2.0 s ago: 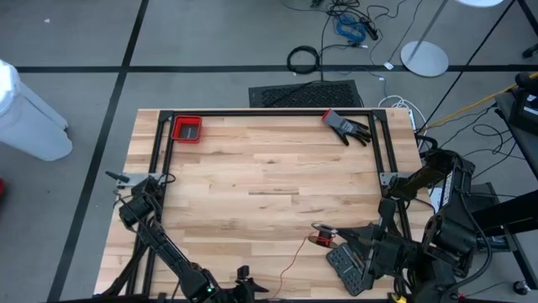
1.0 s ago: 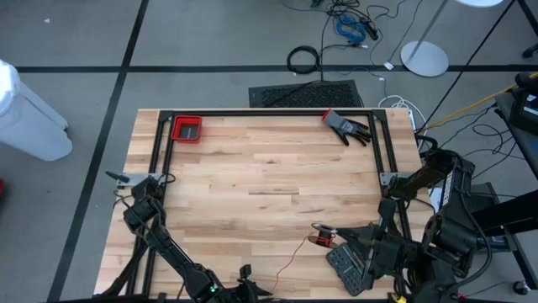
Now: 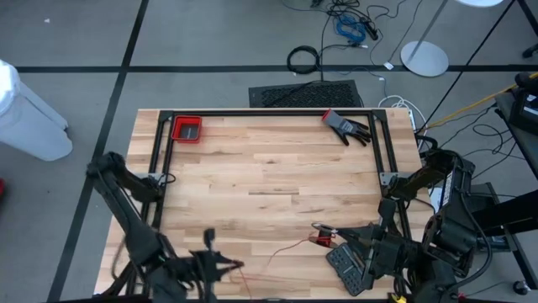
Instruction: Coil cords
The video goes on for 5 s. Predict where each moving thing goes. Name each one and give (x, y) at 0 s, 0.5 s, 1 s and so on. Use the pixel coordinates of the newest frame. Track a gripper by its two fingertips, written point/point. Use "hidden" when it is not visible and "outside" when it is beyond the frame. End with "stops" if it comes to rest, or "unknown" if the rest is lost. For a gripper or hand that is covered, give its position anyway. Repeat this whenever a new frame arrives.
wire spool: (324, 236) (324, 236) (324, 236) (321, 231) (319, 227) (316, 223) (311, 221) (309, 222) (309, 224) (308, 226) (308, 229)
red wire: (261, 268) (244, 244) (235, 215) (236, 205) (238, 195) (239, 185) (231, 182) (239, 193) (245, 208) (242, 221) (240, 232)
robot's left gripper: (244, 263)/(244, 263) (229, 214)/(229, 214) (220, 153)/(220, 153) (228, 114)/(228, 114) (222, 81)/(222, 81) (209, 61)/(209, 61) (187, 48)/(187, 48) (238, 82)/(242, 88) (244, 113)/(248, 127) (230, 167)/(230, 182) (240, 181)/(239, 197)
robot's right gripper: (336, 231)/(336, 231) (336, 231)/(336, 231) (336, 230)/(336, 230) (335, 229)/(335, 229) (335, 229)/(335, 229) (328, 218)/(328, 218) (323, 215)/(323, 215) (322, 216)/(322, 216) (321, 218)/(321, 218) (321, 220)/(321, 220) (320, 222)/(320, 222)

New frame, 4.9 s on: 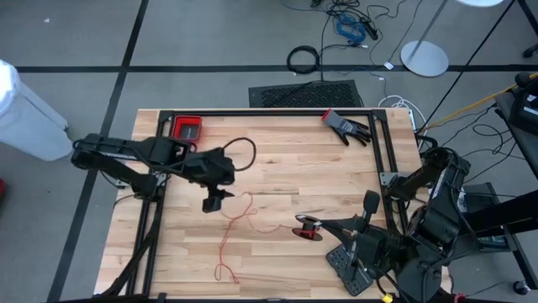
wire spool: (308, 228) (308, 235) (309, 239) (311, 240) (312, 242) (314, 244) stops
robot's left gripper: (234, 180)/(234, 195) (252, 207)/(251, 222) (248, 210)/(249, 223) (263, 217)/(265, 231) (273, 241)/(274, 255) (283, 240)/(285, 253) (282, 247)/(282, 260) (283, 250)/(284, 262) (283, 250)/(284, 262) (279, 260)/(279, 273) (276, 252)/(278, 264)
robot's right gripper: (320, 222)/(320, 222) (320, 224)/(320, 224) (321, 233)/(321, 233) (321, 235)/(321, 235) (323, 233)/(323, 233) (327, 239)/(327, 239) stops

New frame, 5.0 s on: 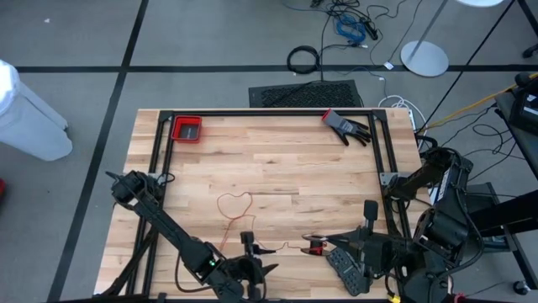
wire spool: (316, 246) (316, 246) (316, 246) (316, 246) (316, 246) (316, 246) (316, 246) (309, 244) (299, 241) (287, 232) (277, 225)
robot's left gripper: (276, 252)/(278, 264) (276, 250)/(277, 263) (274, 245)/(276, 257) (275, 241)/(278, 252) (274, 241)/(277, 251) (274, 247)/(274, 248) (274, 247)/(275, 248) (279, 242)/(279, 242) (290, 235)/(290, 235) (300, 256)/(300, 256) (308, 261)/(308, 261)
robot's right gripper: (327, 239)/(327, 239) (327, 239)/(327, 239) (327, 239)/(327, 239) (327, 239)/(327, 239) (327, 239)/(327, 239) (327, 239)/(327, 239) (327, 239)/(327, 239) (318, 239)/(318, 239) (302, 233)/(302, 233) (291, 221)/(291, 221) (289, 220)/(289, 220)

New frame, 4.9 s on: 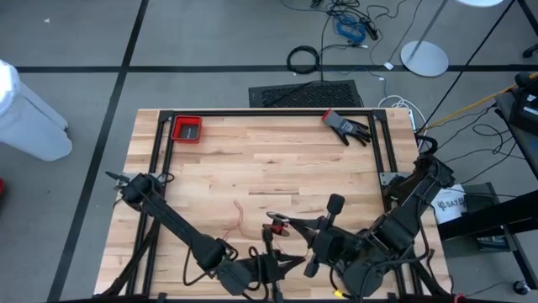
wire spool: (277, 225) (275, 227) (275, 229) (277, 231) (282, 237) (286, 244) (286, 245) (286, 245) (286, 245) (278, 241) (267, 228)
red wire: (250, 241) (250, 245) (247, 246) (239, 242) (242, 239) stops
robot's left gripper: (305, 259)/(305, 259) (306, 274)/(306, 274) (291, 281)/(290, 301) (267, 275)/outside (255, 247)/(266, 269) (259, 234)/(267, 250) (263, 236)/(268, 247) (266, 238)/(268, 243) (267, 241)/(267, 241) (274, 232)/(274, 232) (279, 230)/(279, 231)
robot's right gripper: (289, 220)/(289, 220) (288, 222)/(288, 222) (287, 224)/(287, 224) (290, 226)/(290, 226) (293, 229)/(293, 229) (298, 238)/(298, 238) (298, 238)/(298, 238) (298, 238)/(298, 238) (298, 238)/(298, 238) (291, 233)/(291, 233) (279, 219)/(279, 219)

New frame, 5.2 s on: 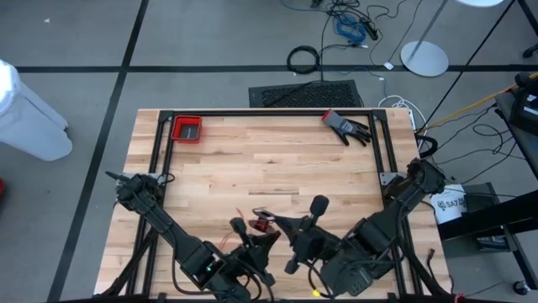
wire spool: (262, 221) (261, 217) (258, 224) (257, 237) (267, 248) (275, 260) (275, 260) (281, 258) (290, 253) (298, 251) (304, 252)
robot's left gripper: (280, 231)/(280, 231) (277, 238)/(277, 238) (267, 244)/(267, 244) (251, 255)/(251, 255) (249, 257)/(249, 257) (253, 261)/(253, 261) (258, 256)/(258, 256) (254, 252)/(260, 268) (254, 263)/(258, 281) (269, 249)/(272, 266) (271, 256)/(272, 273)
robot's right gripper: (274, 216)/(274, 216) (274, 213)/(274, 213) (269, 219)/(269, 219) (268, 228)/(268, 228) (279, 241)/(279, 241) (286, 253)/(286, 253) (286, 253)/(286, 253) (287, 253)/(287, 253) (302, 246)/(302, 246) (315, 246)/(315, 246) (320, 246)/(320, 246)

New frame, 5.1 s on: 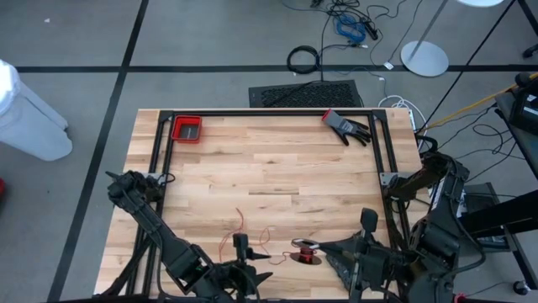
wire spool: (305, 252) (305, 252) (303, 250) (293, 243) (283, 238) (278, 231) (270, 225) (269, 228) (266, 227) (267, 226) (270, 221)
robot's left gripper: (271, 257)/(272, 273) (273, 262)/(273, 267) (275, 258)/(275, 258) (277, 241)/(277, 241) (283, 230)/(283, 230) (288, 230)/(288, 230) (289, 233)/(289, 233) (287, 230)/(287, 230) (289, 240)/(289, 240) (285, 238)/(285, 238) (285, 243)/(285, 243)
robot's right gripper: (320, 246)/(320, 246) (319, 246)/(319, 246) (319, 245)/(319, 245) (304, 237)/(304, 237) (297, 234)/(297, 234) (291, 230)/(291, 230) (282, 220)/(282, 220) (281, 222)/(281, 222) (278, 217)/(278, 217) (284, 217)/(284, 217) (284, 213)/(284, 213)

